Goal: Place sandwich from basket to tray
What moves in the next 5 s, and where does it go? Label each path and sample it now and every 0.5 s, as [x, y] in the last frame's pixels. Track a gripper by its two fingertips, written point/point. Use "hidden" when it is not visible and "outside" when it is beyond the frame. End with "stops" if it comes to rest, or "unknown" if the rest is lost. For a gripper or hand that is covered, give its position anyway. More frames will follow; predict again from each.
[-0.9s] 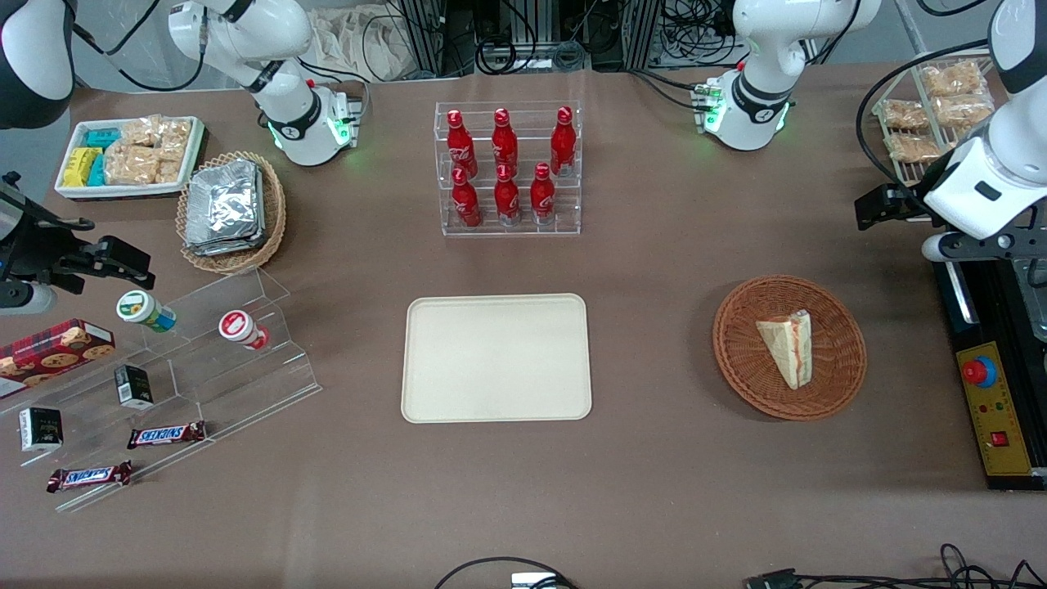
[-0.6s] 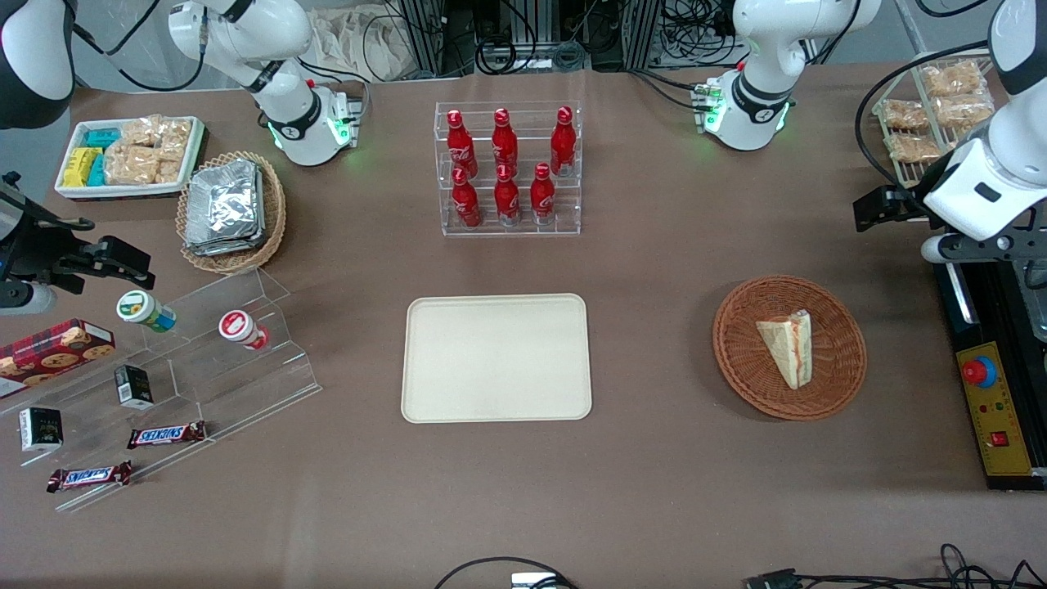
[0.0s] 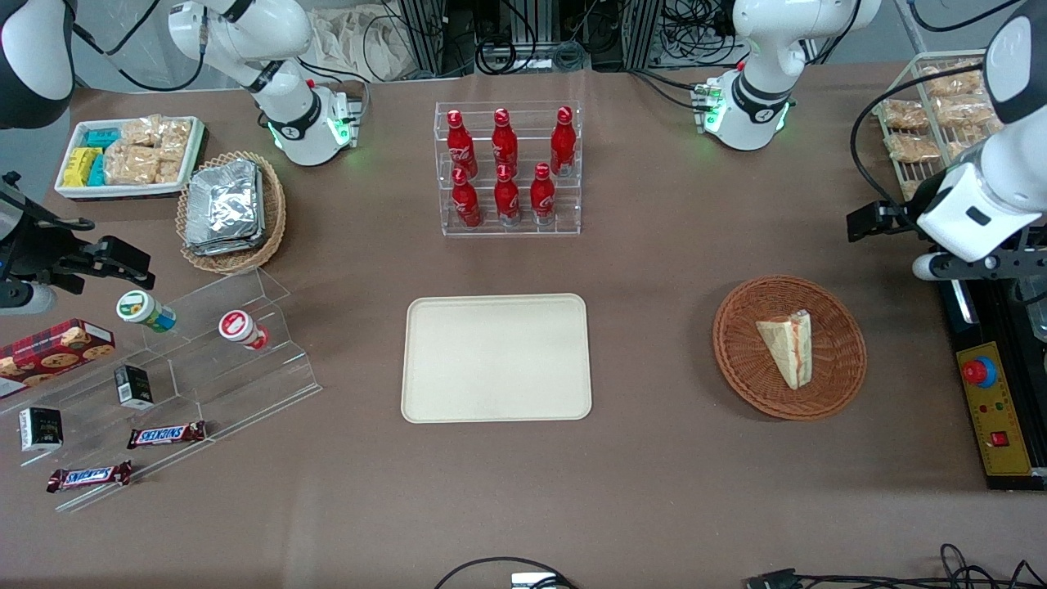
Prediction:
wrapped triangular sandwich: [788, 347] [788, 347] [788, 347] [788, 347] [777, 345] [719, 334] [631, 326] hidden hidden [566, 360] [566, 360]
gripper: [853, 235]/[917, 232] [853, 308]/[908, 301] [799, 345]/[842, 333] [772, 348]/[811, 336] [772, 349]/[791, 343] [715, 337]/[727, 336] [608, 326]/[619, 327] [564, 340]/[573, 341] [561, 348]/[572, 349] [547, 354]/[588, 357] [617, 344]/[671, 341]

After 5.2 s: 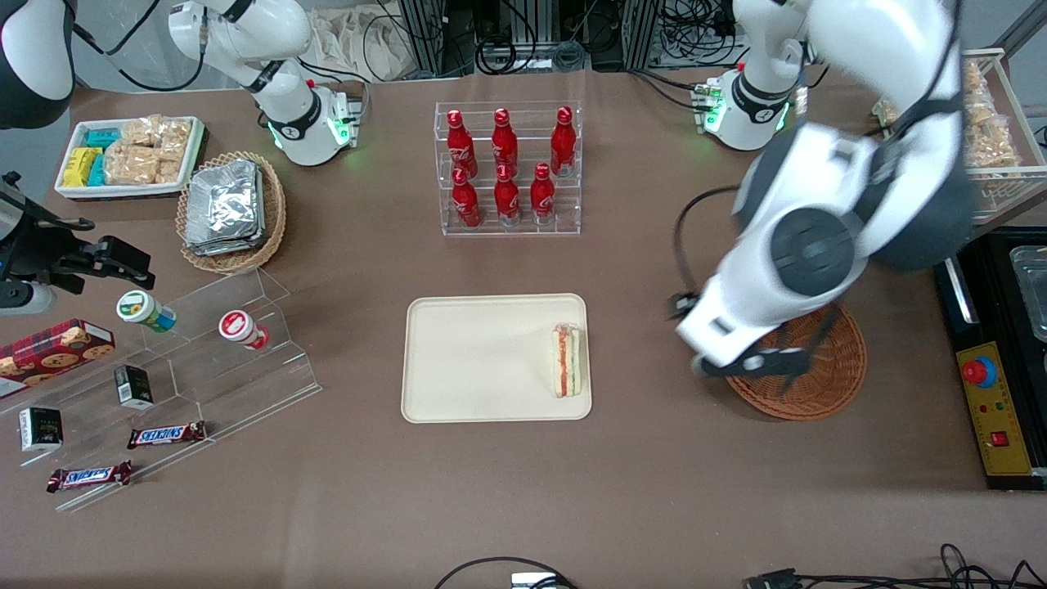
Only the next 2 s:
gripper: [684, 317]/[745, 313] [852, 231]/[923, 232] [847, 220]/[912, 221] [858, 220]/[924, 221] [866, 222]/[932, 222]

